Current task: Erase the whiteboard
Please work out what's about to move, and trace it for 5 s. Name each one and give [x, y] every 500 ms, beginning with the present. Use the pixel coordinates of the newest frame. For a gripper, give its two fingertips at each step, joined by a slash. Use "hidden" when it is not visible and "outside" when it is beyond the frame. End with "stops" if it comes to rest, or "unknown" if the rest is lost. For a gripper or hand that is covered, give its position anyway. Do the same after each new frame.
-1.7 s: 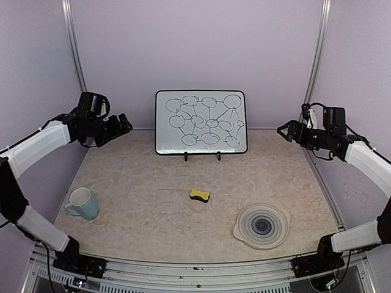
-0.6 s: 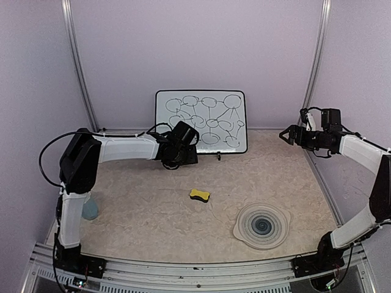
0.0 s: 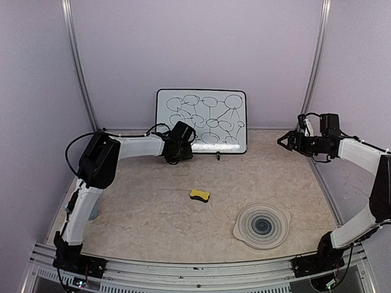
black-framed whiteboard: [202, 121] [204, 126] [216, 138] [241, 164] [237, 170] [236, 170] [236, 170] [235, 170] [234, 171] [227, 171] [210, 174]
yellow and black eraser: [200, 195] [200, 195] [200, 195] [199, 196] [195, 200] [195, 200] [195, 200] [195, 200] [193, 199] [173, 187] [184, 136]
robot's left gripper: [179, 156]/[187, 154] [185, 156]/[187, 156] [188, 169]/[190, 169] [198, 189]/[199, 190] [192, 185]/[194, 188] [181, 173]/[192, 189] [189, 186]/[195, 205] [196, 190]/[199, 206] [195, 198]/[196, 205] [169, 188]/[171, 190] [185, 135]/[188, 137]
robot's right gripper: [279, 141]/[293, 146] [278, 138]/[292, 142] [285, 114]/[298, 120] [290, 107]/[301, 113] [280, 122]/[287, 127] [269, 135]/[276, 140] [264, 142]/[267, 144] [264, 142]/[265, 143] [264, 144]/[265, 144] [256, 143]/[257, 144] [236, 145]/[237, 145]

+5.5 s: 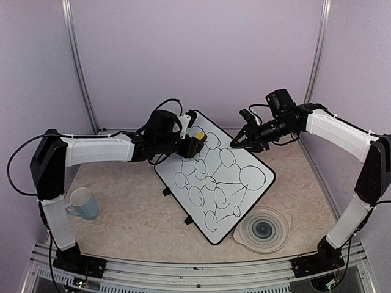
yellow and black eraser: [198, 140] [197, 141] [197, 141] [192, 129] [192, 126] [196, 132] [197, 137] [184, 142] [194, 154] [186, 150] [181, 145]
robot's left gripper: [191, 141]/[203, 145] [191, 142]/[201, 147] [195, 140]/[200, 142] [195, 132]/[198, 133] [201, 127]/[203, 128] [181, 128]/[184, 128] [198, 137]/[201, 138] [181, 142]/[184, 142] [192, 154]/[195, 154] [187, 156]/[190, 156] [183, 142]/[186, 141]

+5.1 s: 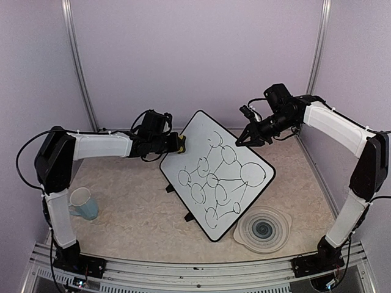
yellow and black eraser: [181, 144] [186, 168] [181, 174] [205, 166] [213, 154] [220, 143] [224, 142] [222, 143] [217, 146] [212, 151] [208, 151]
robot's left gripper: [179, 144]/[182, 144] [188, 167]/[191, 167] [174, 176]/[177, 176] [204, 167]/[207, 167] [204, 152]/[208, 152] [214, 143]/[218, 144] [202, 132]/[205, 131] [214, 140]/[217, 140] [195, 140]/[198, 139] [223, 157]/[226, 158] [191, 150]/[194, 150]

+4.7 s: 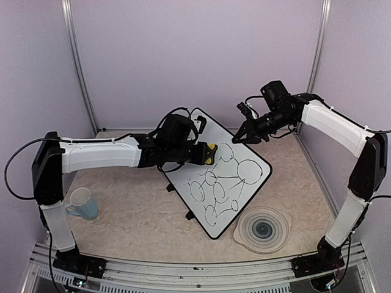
yellow and black eraser: [210, 154] [207, 150] [231, 151] [214, 141] [223, 151] [232, 160] [218, 153] [205, 149] [210, 155] [215, 162] [200, 166]
robot's left gripper: [207, 152]/[210, 153] [208, 149]/[211, 149] [226, 149]/[229, 150] [213, 142]/[216, 143] [222, 148]/[225, 150] [231, 160]/[234, 162] [211, 151]/[214, 151] [215, 154]/[218, 156] [206, 150]/[209, 151] [200, 156]/[203, 157] [200, 168]/[202, 168]

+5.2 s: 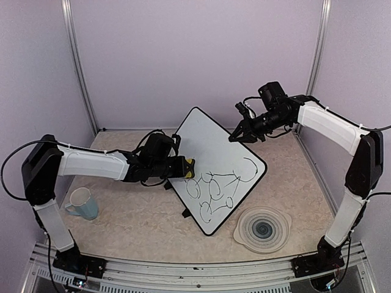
yellow and black eraser: [189, 168] [241, 164] [241, 163] [240, 165] [247, 166] [244, 172] [234, 185] [237, 180] [239, 174] [231, 175] [220, 171]
robot's left gripper: [187, 168]/[190, 168] [238, 162]/[241, 163] [237, 164]/[240, 166] [240, 165]/[243, 168] [241, 160]/[244, 163] [248, 176]/[251, 178] [224, 185]/[227, 188] [250, 170]/[253, 172] [225, 179]/[228, 181] [238, 174]/[241, 177] [214, 167]/[216, 168]

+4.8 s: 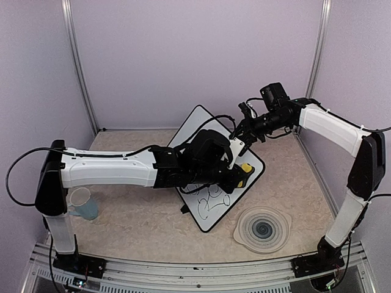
yellow and black eraser: [244, 175] [208, 170] [216, 175] [193, 171] [189, 164] [201, 150] [191, 162] [202, 147] [205, 157] [208, 179] [197, 176]
robot's left gripper: [241, 173]/[244, 175] [196, 167]/[199, 168] [217, 175]/[220, 176] [194, 173]/[197, 173] [182, 170]/[184, 169] [209, 140]/[211, 139] [184, 171]/[186, 171] [205, 139]/[207, 138] [186, 166]/[188, 166] [199, 186]/[202, 186] [198, 176]/[201, 176]

